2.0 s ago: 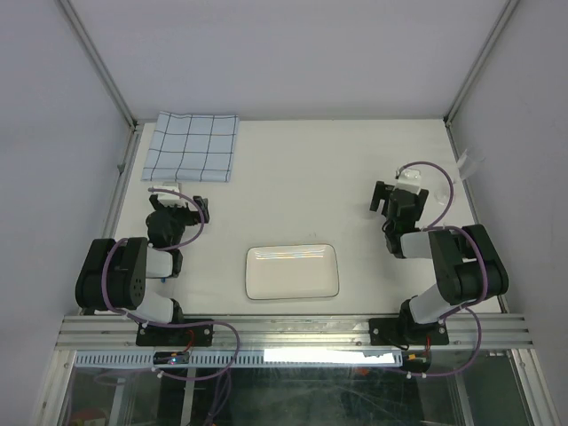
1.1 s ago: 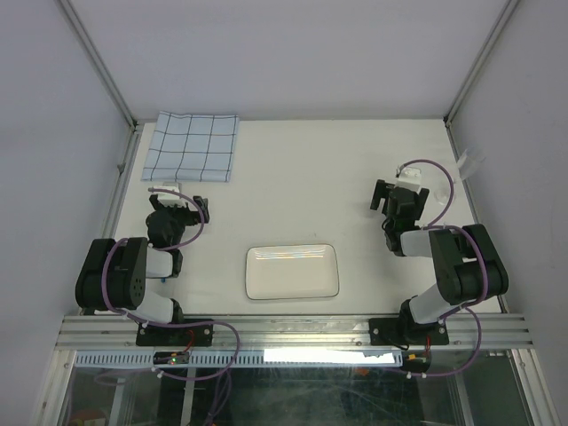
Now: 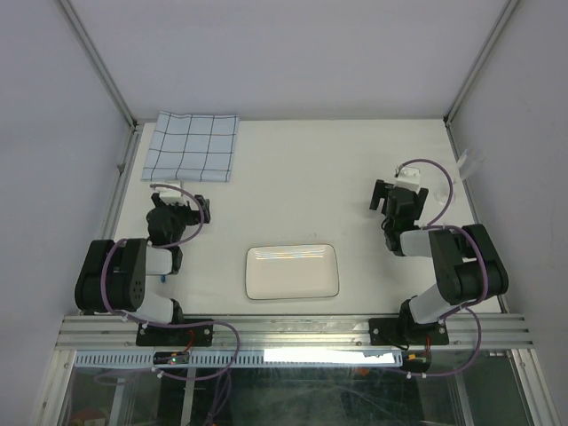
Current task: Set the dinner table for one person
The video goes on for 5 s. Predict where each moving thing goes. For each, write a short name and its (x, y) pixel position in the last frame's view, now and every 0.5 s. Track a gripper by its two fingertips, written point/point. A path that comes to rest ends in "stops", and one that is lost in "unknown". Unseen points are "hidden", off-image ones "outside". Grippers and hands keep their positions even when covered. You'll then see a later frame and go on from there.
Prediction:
robot's left gripper: (178, 198)/(207, 199) (182, 174)/(209, 173) (186, 158)/(211, 158) (185, 155)/(208, 158) (182, 158)/(207, 160) (187, 164)/(214, 166) (192, 171)/(218, 170) (210, 160)/(235, 160) (203, 172)/(228, 163) (205, 186)/(221, 166) (208, 188)/(220, 170)
robot's right gripper: (381, 194)/(409, 199) (375, 182)/(405, 185) (362, 148)/(393, 146) (353, 140)/(382, 138) (349, 142)/(378, 139) (347, 145)/(376, 142) (345, 152)/(374, 149) (342, 161)/(370, 158) (338, 163)/(366, 159) (335, 166)/(363, 162) (334, 168)/(362, 164)

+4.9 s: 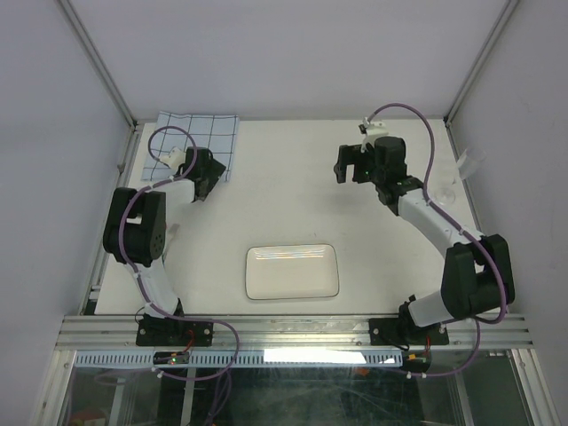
light blue checked cloth: (191, 147) (191, 147) (191, 147) (192, 147) (194, 148) (212, 156) (242, 168) (278, 182) stops
robot's left gripper: (208, 188)/(220, 169) (211, 182)/(216, 174) (213, 180)/(216, 176) (215, 177)/(215, 177) (218, 177)/(219, 177) (239, 184)/(239, 183) (282, 197)/(282, 197) (317, 214)/(318, 214) (316, 204)/(317, 204) (312, 200)/(312, 199) (310, 195)/(311, 195)
robot's right gripper: (334, 168)/(362, 163) (333, 171)/(360, 166) (332, 174)/(360, 169) (332, 174)/(360, 170) (331, 176)/(358, 171) (327, 180)/(354, 174) (339, 169)/(368, 164) (347, 170)/(377, 166) (357, 163)/(378, 163) (357, 182)/(357, 182) (344, 185)/(344, 185)

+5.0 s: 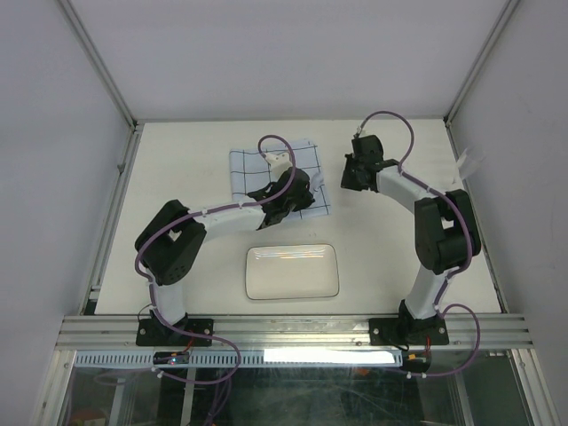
light blue checked cloth: (278, 182) (278, 182) (277, 181) (276, 181) (272, 179) (254, 191) (240, 194) stops
robot's left gripper: (310, 195)/(311, 195) (308, 193)/(309, 193) (307, 192)/(308, 191) (295, 180)/(296, 179) (234, 160)/(234, 159) (202, 186)/(205, 185) (182, 202)/(194, 194) (186, 199)/(206, 186) (186, 195)/(207, 181) stops
robot's right gripper: (343, 185)/(343, 185) (323, 193)/(323, 193) (313, 203)/(313, 203) (313, 203)/(313, 203) (316, 201)/(316, 201) (317, 200)/(317, 200) (317, 198)/(317, 198) (295, 166)/(295, 166) (293, 169)/(293, 169) (305, 165)/(305, 165) (329, 158)/(329, 158)

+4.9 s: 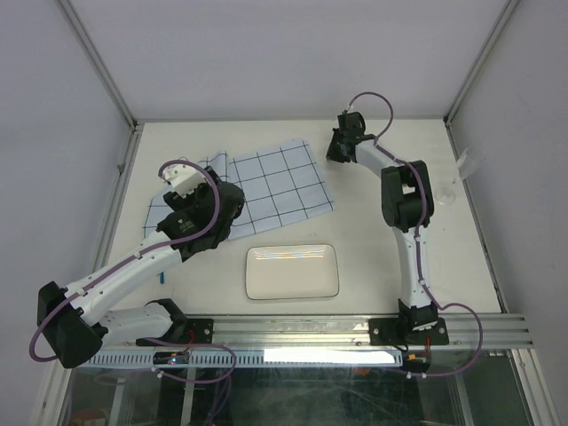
light blue checked cloth: (240, 193) (240, 193) (240, 193) (240, 193) (240, 193) (240, 193) (240, 193) (240, 193) (247, 192) (265, 191) (277, 194)
robot's left gripper: (187, 196)/(210, 181) (191, 196)/(215, 181) (198, 196)/(222, 182) (198, 197)/(222, 183) (199, 199)/(223, 185) (199, 199)/(223, 185) (199, 199)/(224, 185) (200, 200)/(225, 186) (208, 206)/(233, 195) (213, 206)/(238, 195) (214, 208)/(240, 197)
robot's right gripper: (329, 158)/(329, 158) (334, 171)/(339, 171) (331, 183)/(347, 185) (326, 199)/(340, 201) (326, 209)/(337, 211) (325, 201)/(335, 202) (328, 203)/(335, 204) (331, 204)/(331, 204) (339, 200)/(339, 200) (357, 194)/(357, 194) (371, 196)/(371, 196)

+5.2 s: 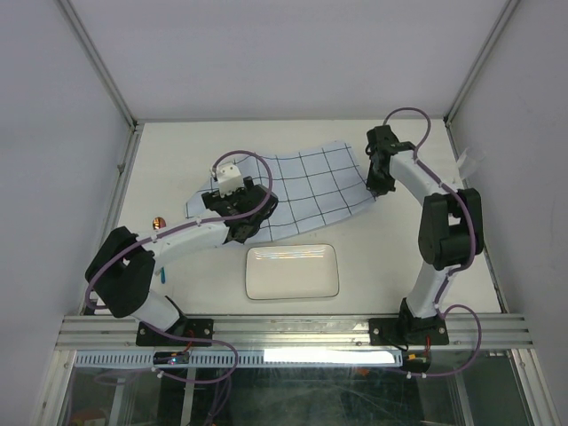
robot's left gripper: (214, 208)/(241, 197) (214, 208)/(241, 197) (203, 198)/(230, 185) (215, 197)/(242, 186) (236, 190)/(261, 181) (243, 193)/(268, 186) (243, 192)/(269, 185) (236, 188)/(263, 181) (220, 186)/(246, 179) (184, 179)/(210, 166) (191, 186)/(212, 169)
robot's right gripper: (378, 194)/(378, 194) (375, 189)/(392, 191) (341, 168)/(341, 168) (319, 153)/(319, 153) (311, 160)/(311, 160) (314, 160)/(314, 160) (338, 156)/(338, 156) (342, 156)/(342, 156) (327, 164)/(327, 164) (321, 162)/(321, 162) (321, 167)/(321, 167)

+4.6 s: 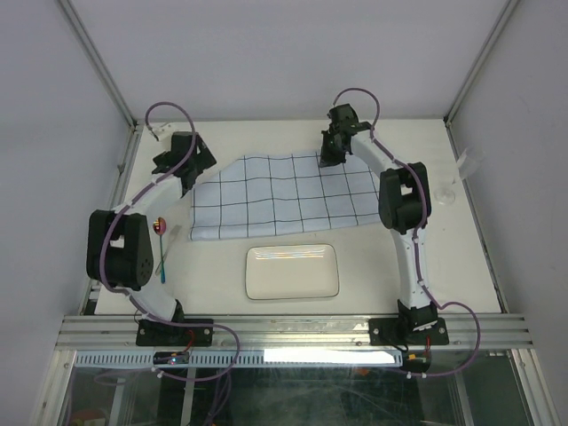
robot's left gripper: (182, 174)/(207, 159) (195, 193)/(215, 175) (182, 206)/(203, 187) (181, 217)/(202, 198) (191, 206)/(209, 187) (201, 202)/(217, 184) (210, 193)/(219, 181) (213, 160)/(214, 159) (205, 156)/(219, 144) (210, 181)/(224, 169) (210, 189)/(223, 177)

